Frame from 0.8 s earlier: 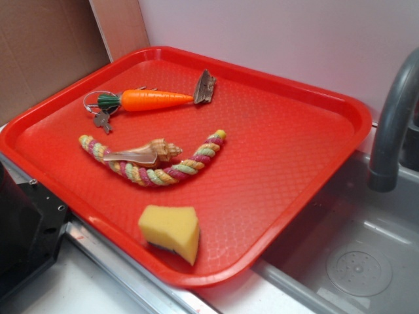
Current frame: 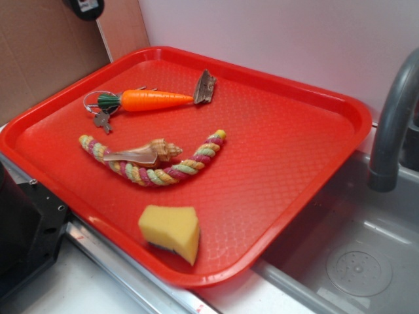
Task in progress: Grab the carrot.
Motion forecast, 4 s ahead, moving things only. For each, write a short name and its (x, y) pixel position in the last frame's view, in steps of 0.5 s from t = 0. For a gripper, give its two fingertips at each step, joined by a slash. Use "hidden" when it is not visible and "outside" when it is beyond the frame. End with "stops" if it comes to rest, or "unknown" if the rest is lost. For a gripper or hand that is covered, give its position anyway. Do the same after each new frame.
orange toy carrot: (143, 100) (143, 100) (143, 100) (143, 100) (144, 101) (142, 99) (128, 82) (123, 52) (118, 22)
robot's right gripper: outside/(93, 11) outside/(101, 14) (128, 34)/(133, 62) (135, 73)/(134, 97) (143, 88)/(140, 112) (158, 99)/(155, 117) (132, 63)/(133, 83) (110, 27)/(128, 42) (124, 29)/(150, 35)

